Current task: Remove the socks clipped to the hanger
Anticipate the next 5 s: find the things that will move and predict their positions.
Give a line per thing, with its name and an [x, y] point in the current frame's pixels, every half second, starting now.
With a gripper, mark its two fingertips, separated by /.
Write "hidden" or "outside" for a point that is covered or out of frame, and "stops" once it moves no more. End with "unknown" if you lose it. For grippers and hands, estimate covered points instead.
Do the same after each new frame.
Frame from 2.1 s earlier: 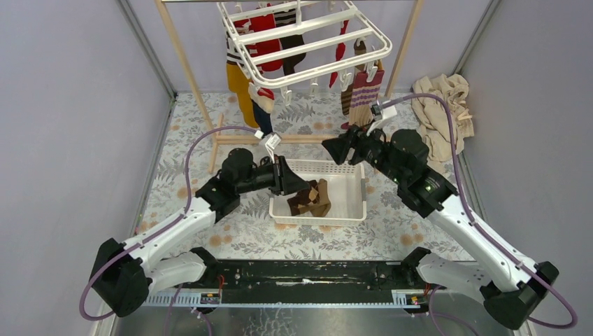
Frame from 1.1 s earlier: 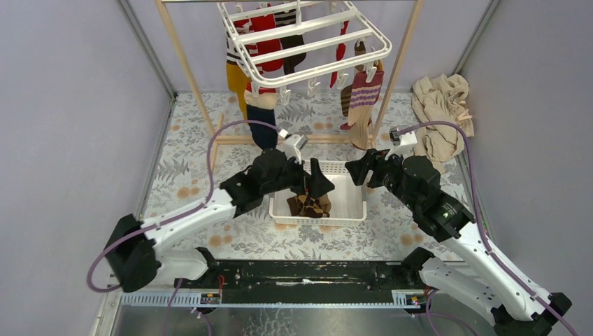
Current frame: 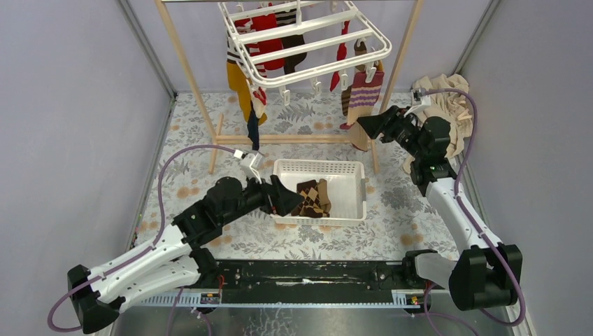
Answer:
purple-striped beige sock: [362, 106] [360, 106] [353, 108] [341, 113] [327, 119] [315, 124] [315, 125] stops
brown striped sock: [353, 82] [354, 82] [357, 83] [359, 85] [354, 95] [349, 105] [350, 105] [351, 106] [353, 106] stops
maroon sock with orange heel: [364, 97] [363, 96] [364, 96] [365, 96] [356, 106] [347, 116] [346, 117] [345, 117] [348, 117] [350, 118] [350, 123]
navy sock: [256, 116] [261, 118] [259, 115] [256, 110] [245, 103] [235, 97] [233, 95] [232, 94] [231, 97] [231, 99] [237, 97]
plain red sock: [340, 56] [341, 55] [342, 54] [345, 52] hidden hidden hidden [362, 58] [359, 64] [357, 71] [357, 71]
robot's left gripper: [287, 192]/[305, 198] [288, 195]/[306, 200] [293, 190]/[312, 196] [292, 171]/[312, 177] [293, 166]/[314, 172] [300, 168]/[321, 174] [309, 171]/[312, 172] stops
robot's right gripper: [359, 118]/[369, 118] [357, 114]/[361, 114] [358, 117]/[360, 116] [335, 130]/[336, 130] [316, 138]/[317, 138] [309, 142]/[310, 142] [309, 142]/[310, 141] [308, 142]/[312, 140] [313, 146]/[324, 142] [324, 136]/[340, 129] [323, 126]/[342, 116]

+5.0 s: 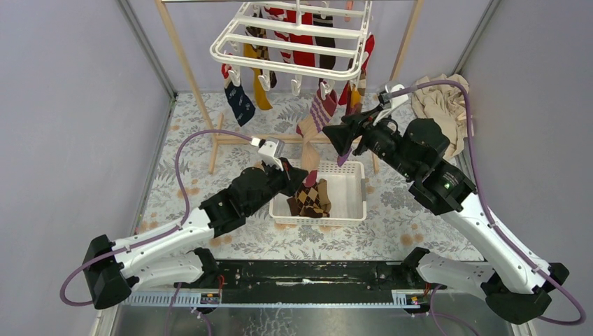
purple-striped beige sock: [316, 129] [315, 131] [315, 131] [315, 131] [315, 131] [315, 131] [315, 136] [314, 160] [311, 176] [317, 189] [320, 203]
robot's left gripper: [308, 172]/[308, 172] [309, 171]/[309, 171] [309, 172]/[309, 172] [309, 172]/[309, 172] [309, 172]/[309, 172] [310, 173]/[310, 173] [310, 173]/[310, 173] [311, 174]/[311, 174] [313, 176]/[313, 176] [322, 190]/[322, 190] [327, 195]/[327, 195]
robot's right gripper: [324, 127]/[342, 117] [325, 115]/[346, 105] [325, 113]/[347, 104] [321, 106]/[345, 96] [320, 96]/[342, 88] [317, 85]/[337, 79] [316, 84]/[332, 79] [321, 79]/[328, 77] [317, 101]/[342, 94] [337, 156]/[360, 149] [344, 174]/[367, 169]

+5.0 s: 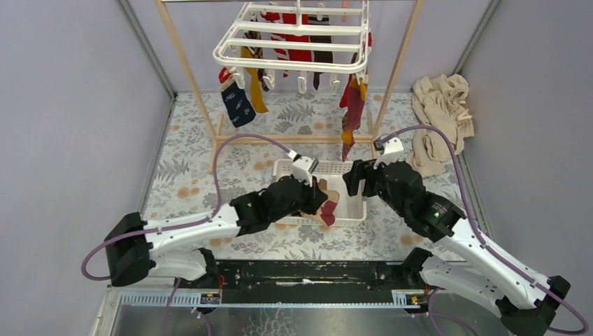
purple-striped beige sock: [320, 204] [310, 203] [301, 201] stops
robot's left gripper: [326, 195]/[326, 195] [307, 178]/[307, 178] [285, 175]/[290, 175] [304, 182]/[320, 185] [311, 171]/[336, 175] [298, 190]/[325, 195] [294, 188]/[321, 192] [280, 186]/[306, 189] [291, 188]/[316, 193] [294, 189]/[319, 195] [299, 190]/[324, 196]
robot's right gripper: [344, 175]/[367, 170] [338, 190]/[361, 185] [330, 193]/[353, 188] [334, 196]/[356, 189] [338, 206]/[360, 199] [339, 208]/[360, 201] [336, 191]/[358, 187] [358, 147]/[375, 149] [364, 119]/[376, 122] [357, 96]/[369, 99] [337, 96]/[345, 95]

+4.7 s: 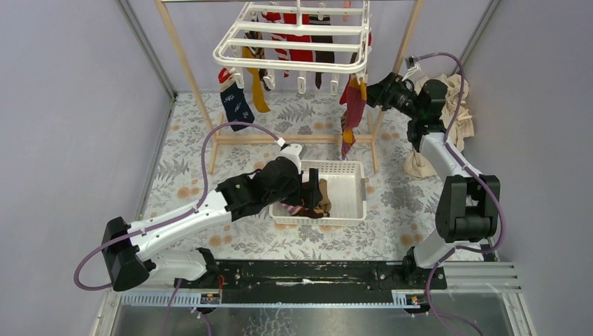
brown striped sock: hidden [322, 112] [320, 113] [319, 113] [317, 113] [319, 113] [322, 113] [328, 112] [339, 110] stops
maroon sock with orange heel: [353, 114] [342, 127] [324, 136] [305, 146] [290, 150] [295, 150] [298, 133] [306, 138] [316, 128] [318, 135] [324, 124]
navy sock: [234, 100] [229, 90] [230, 79] [230, 69] [229, 63] [231, 63] [230, 65] [228, 64] [227, 81] stops
plain red sock: [355, 72] [355, 71] [352, 80] [349, 89] [346, 97] [349, 96] [352, 91] [355, 87] [359, 83] [358, 80] [357, 69]
robot's left gripper: [296, 190]/[321, 196] [299, 191]/[323, 197] [298, 193]/[322, 198] [296, 191]/[320, 196] [283, 188]/[307, 189] [290, 189]/[302, 190] [295, 189]/[306, 190] [292, 188]/[310, 190] stops
robot's right gripper: [353, 91]/[361, 92] [315, 115]/[323, 113] [305, 143]/[317, 137] [302, 162]/[315, 154] [284, 160]/[299, 150] [305, 158]/[325, 149] [318, 158]/[332, 153] [323, 153]/[332, 150] [350, 123]/[366, 122] [358, 93]/[368, 94] [351, 87]/[359, 87]

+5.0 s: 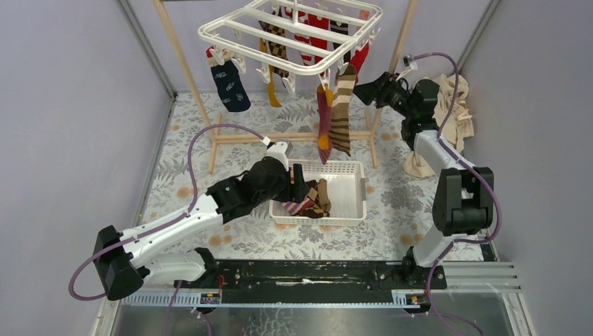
brown striped sock: [342, 110] [341, 110] [338, 108] [337, 109] [341, 112] [342, 113] [341, 114] [339, 119] [337, 128] [322, 126] [315, 128]
maroon sock with orange heel: [324, 123] [324, 130] [321, 126] [320, 126] [319, 128] [318, 127] [316, 125] [314, 124] [312, 124] [305, 123] [303, 122]
plain red sock: [357, 69] [357, 71] [358, 76] [356, 77] [359, 78] [359, 75] [359, 74] [358, 75] [357, 76] [355, 81] [351, 86]
robot's left gripper: [289, 186]/[308, 189] [292, 189]/[310, 192] [293, 188]/[311, 192] [295, 188]/[312, 190] [312, 190]/[329, 194] [327, 185]/[347, 190] [330, 174]/[355, 179] [341, 159]/[354, 161] [344, 161]/[344, 161] [318, 154]/[318, 154] [311, 158]/[311, 158]
robot's right gripper: [351, 88]/[360, 88] [365, 104]/[376, 101] [336, 114]/[346, 111] [332, 118]/[334, 117] [344, 126]/[344, 126] [348, 130]/[348, 130] [345, 134]/[345, 134] [343, 137]/[343, 137] [341, 138]/[342, 138] [337, 128]/[342, 126] [331, 92]/[343, 83]

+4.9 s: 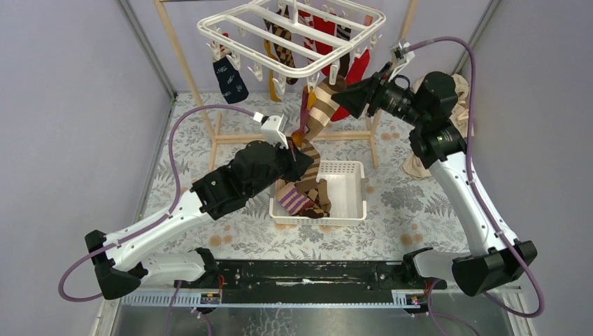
brown striped sock: [315, 127] [312, 130] [309, 132] [309, 132] [303, 154] [317, 173] [316, 185] [316, 197] [332, 200] [337, 200] [337, 200]
maroon sock with orange heel: [303, 123] [303, 122] [303, 122] [303, 122] [306, 125] [314, 124] stops
robot's left gripper: [312, 158]/[312, 158] [307, 157]/[307, 157] [306, 155]/[306, 155] [306, 157]/[306, 157] [306, 157]/[306, 157] [310, 168]/[310, 168] [311, 186]/[311, 186] [320, 187]/[320, 187] [319, 182]/[335, 184] [319, 180]/[340, 185] [317, 189]/[338, 196]
robot's right gripper: [332, 95]/[343, 87] [327, 79]/[338, 71] [328, 69]/[337, 61] [328, 67]/[337, 60] [331, 65]/[333, 64] [329, 76]/[340, 66] [340, 97]/[354, 89] [349, 98]/[365, 94] [355, 96]/[371, 94] [364, 89]/[375, 87] [360, 89]/[367, 87]

